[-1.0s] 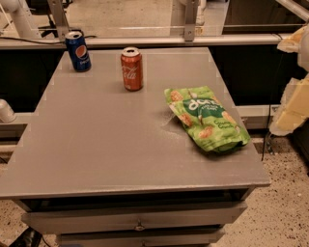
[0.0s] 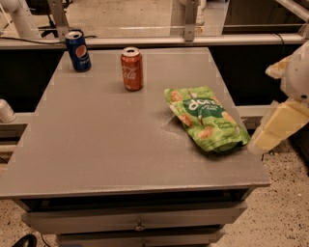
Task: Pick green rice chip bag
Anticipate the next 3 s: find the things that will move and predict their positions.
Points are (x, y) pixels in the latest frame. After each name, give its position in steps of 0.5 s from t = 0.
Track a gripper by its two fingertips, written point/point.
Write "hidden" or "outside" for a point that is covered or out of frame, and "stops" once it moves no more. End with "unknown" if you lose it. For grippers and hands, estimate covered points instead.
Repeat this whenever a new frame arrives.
green rice chip bag: (207, 119) (207, 119) (207, 119) (205, 118) (206, 111) (210, 100) (214, 83)
robot gripper: (253, 150)/(267, 72) (233, 152)/(251, 88) (214, 154)/(234, 104) (202, 150)/(222, 113) (206, 133)/(219, 111) (211, 115)/(219, 104) (219, 96)/(225, 87)

